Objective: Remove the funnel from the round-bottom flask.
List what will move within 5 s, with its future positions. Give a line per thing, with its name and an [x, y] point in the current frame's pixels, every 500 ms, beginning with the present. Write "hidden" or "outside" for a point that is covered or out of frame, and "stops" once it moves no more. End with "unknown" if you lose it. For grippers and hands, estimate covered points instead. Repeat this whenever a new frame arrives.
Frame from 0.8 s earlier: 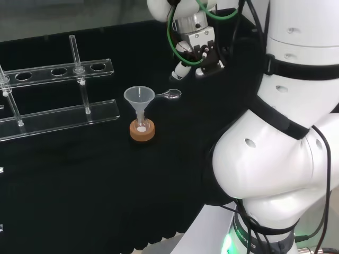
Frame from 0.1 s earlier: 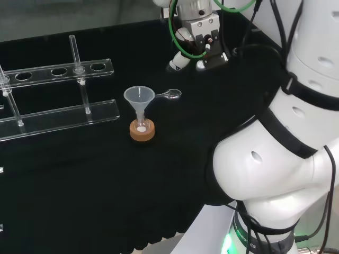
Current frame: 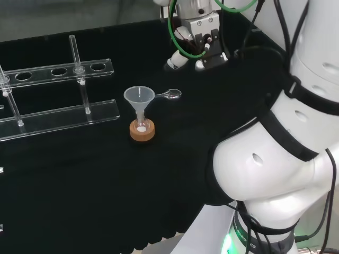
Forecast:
robot's hand: [172, 57] [157, 64] [145, 69] [133, 74] [126, 83] [123, 88] [127, 91] [128, 95] [129, 98] [131, 100] [135, 99]

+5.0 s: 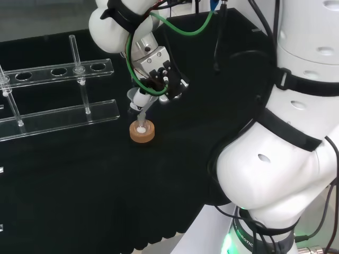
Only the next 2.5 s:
translucent plastic funnel: [142, 101] [139, 95] [137, 92] [137, 87] [138, 80] [139, 69]
robot's hand: [135, 99] [134, 96] [134, 94] [135, 90] [137, 84] [139, 69]

